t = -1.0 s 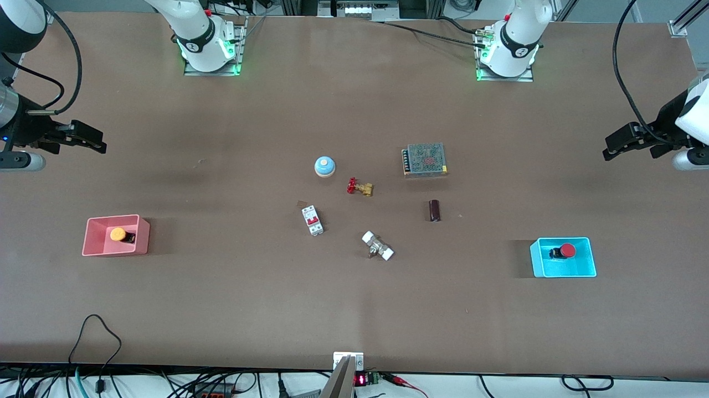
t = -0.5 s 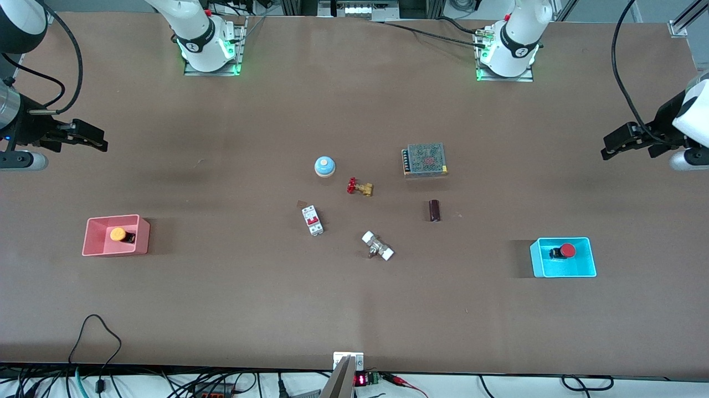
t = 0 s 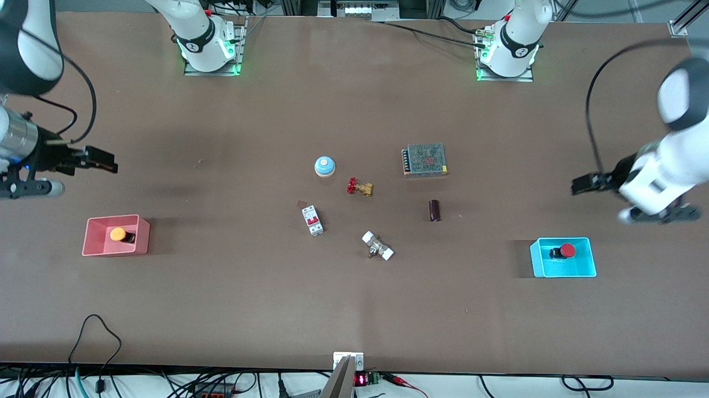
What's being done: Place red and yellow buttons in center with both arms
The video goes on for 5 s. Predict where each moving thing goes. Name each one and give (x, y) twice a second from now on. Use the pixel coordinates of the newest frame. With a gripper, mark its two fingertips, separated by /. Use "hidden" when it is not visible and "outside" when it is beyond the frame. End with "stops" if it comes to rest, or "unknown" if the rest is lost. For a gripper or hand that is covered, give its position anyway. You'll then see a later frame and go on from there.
robot's left gripper: (572, 192)/(610, 190) (550, 239)/(584, 238) (548, 245)/(580, 247) (564, 251)/(596, 250) (560, 254)/(592, 253) (552, 258)/(582, 257) (550, 259)/(579, 258) (548, 257)/(577, 256) (546, 254)/(573, 252) (551, 254)/(564, 253) (559, 257)/(572, 256)
robot's right gripper: (75, 172)/(114, 170) (76, 210)/(113, 210) (82, 231)/(119, 227) (90, 235)/(125, 230) (96, 235)/(129, 230) (98, 237)/(130, 232) (98, 237)/(129, 232) (102, 239)/(131, 233) (110, 239)/(128, 235) stops

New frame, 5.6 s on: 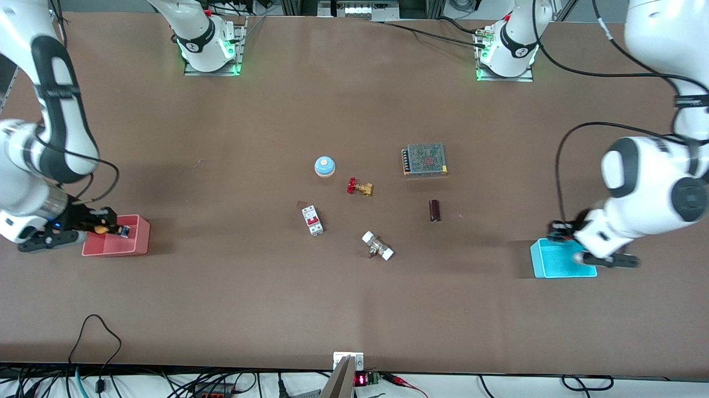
yellow push button: (112, 230) (127, 205) (188, 206) (201, 215) (214, 220) (219, 220) (224, 221) stops
red push button: (561, 230) (517, 213) (496, 212) (475, 219) (474, 224) stops
robot's left gripper: (548, 234)/(562, 235) (503, 212)/(516, 213) (486, 212)/(498, 212) (465, 221)/(477, 221) (466, 227)/(478, 226) (463, 228)/(483, 227) (516, 233)/(547, 231) (573, 221)/(608, 218) (607, 193)/(646, 191) (611, 178)/(652, 174) (618, 170)/(660, 166)
robot's right gripper: (100, 230)/(114, 227) (106, 203)/(122, 200) (178, 205)/(194, 205) (189, 216)/(204, 215) (203, 222)/(217, 221) (211, 224)/(225, 223) (216, 223)/(230, 223) (215, 223)/(235, 222) (207, 225)/(238, 226) (120, 172)/(157, 179) (56, 136)/(99, 142)

